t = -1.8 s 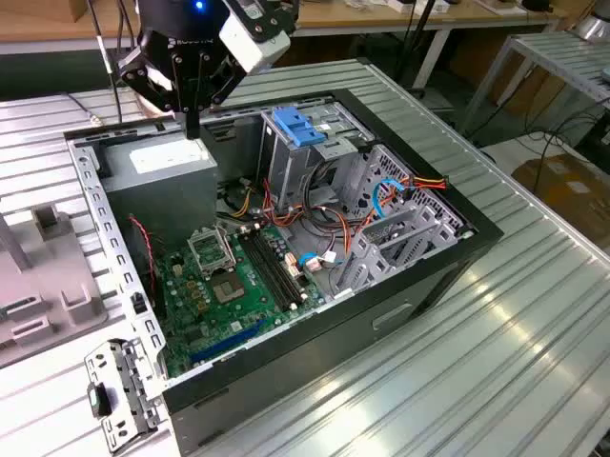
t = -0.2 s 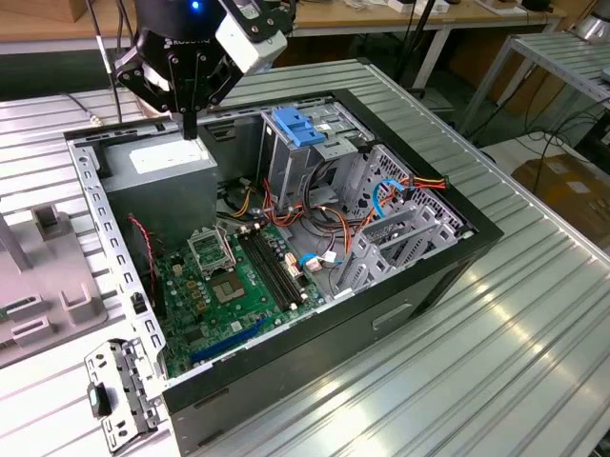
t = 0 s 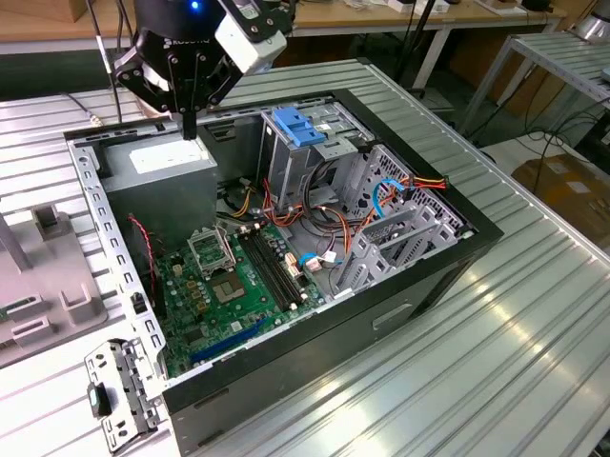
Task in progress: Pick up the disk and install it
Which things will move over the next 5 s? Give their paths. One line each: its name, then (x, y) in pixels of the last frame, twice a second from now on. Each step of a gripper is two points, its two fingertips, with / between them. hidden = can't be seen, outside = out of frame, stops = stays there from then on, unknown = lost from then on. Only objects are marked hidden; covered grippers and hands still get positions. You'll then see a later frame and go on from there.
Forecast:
gripper: (190, 137)/(190, 137) (190, 137)/(189, 137) (188, 137)/(187, 137) (185, 138)/(185, 138) (182, 138)/(181, 138) (179, 139)/(178, 139) (176, 140)/(175, 140) (172, 140)/(171, 141) (169, 141)/(169, 141) stops

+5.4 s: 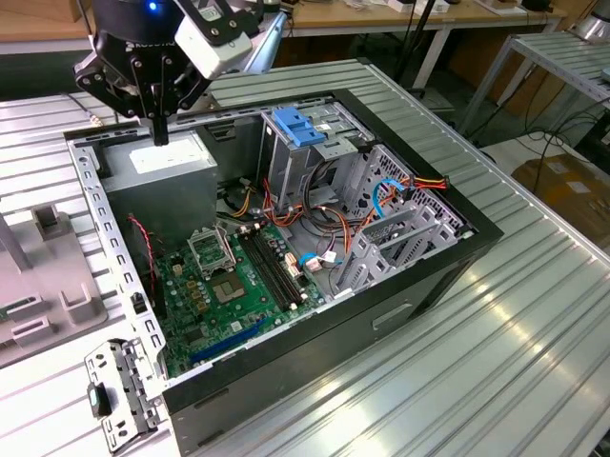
gripper: (163, 142)/(162, 143) (159, 143)/(158, 143) (157, 144)/(156, 144) (154, 144)/(153, 145) (150, 145)/(150, 145) (147, 146)/(146, 146) (142, 147)/(142, 147) (138, 148)/(137, 148) (135, 148)/(134, 149) (132, 149)/(132, 149) (130, 150)/(129, 150)

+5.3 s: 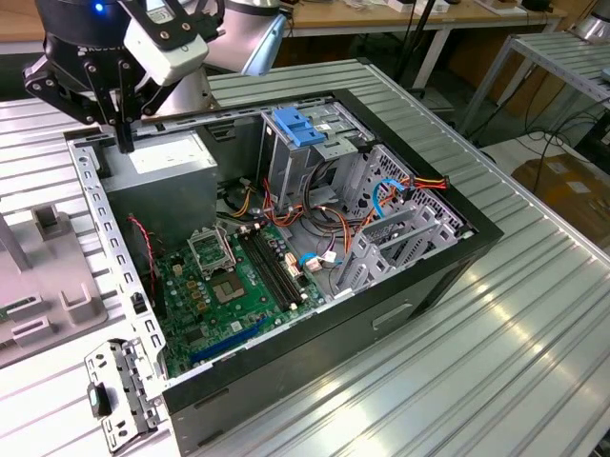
gripper: (128, 150)/(128, 150) (126, 150)/(126, 150) (124, 151)/(123, 151) (121, 152)/(120, 152) (116, 153)/(115, 153) (112, 153)/(112, 153) (110, 154)/(109, 154) (107, 155)/(106, 155) (104, 155)/(104, 155) (101, 156)/(100, 156) (97, 157)/(97, 157)

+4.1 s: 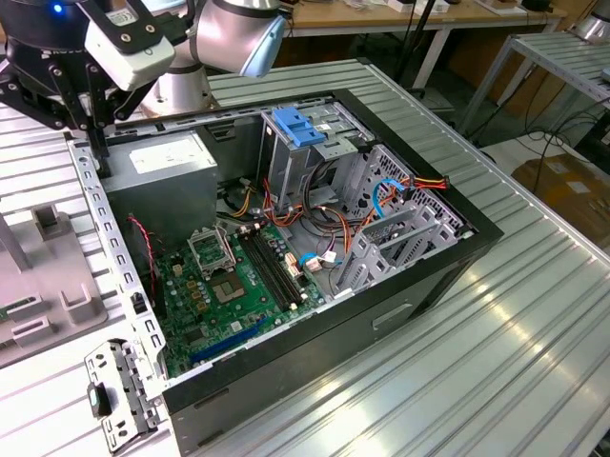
gripper: (104, 155)/(103, 155) (100, 156)/(100, 156) (97, 157)/(96, 157) (94, 157)/(94, 157) (91, 158)/(90, 158) (87, 159)/(86, 159) (84, 160)/(83, 160) (81, 160)/(81, 160) (78, 161)/(78, 161) (74, 162)/(73, 162) (71, 163)/(70, 163)

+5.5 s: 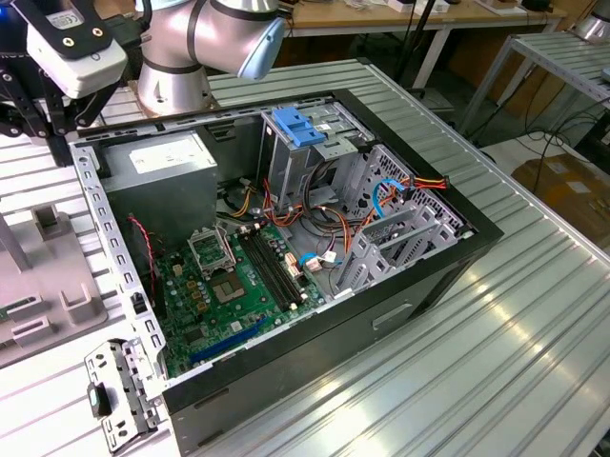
gripper: (68, 163)/(67, 163) (64, 164)/(63, 164) (61, 165)/(60, 165) (57, 166)/(56, 166) (54, 167)/(53, 167) (50, 168)/(49, 168) (47, 168)/(46, 168) (43, 169)/(42, 169) (38, 170)/(38, 170) (35, 171)/(35, 171) (32, 172)/(32, 172)

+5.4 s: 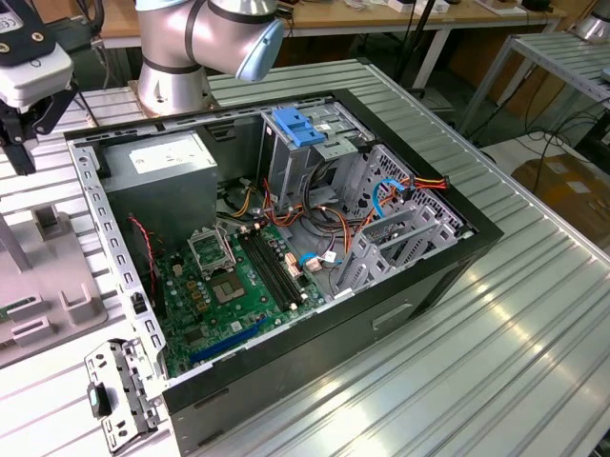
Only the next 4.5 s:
gripper: (30, 172)/(29, 172) (26, 173)/(26, 173) (20, 175)/(20, 175) (14, 176)/(13, 176) (10, 177)/(9, 177) (5, 178)/(5, 179) (1, 180)/(0, 180) outside outside outside

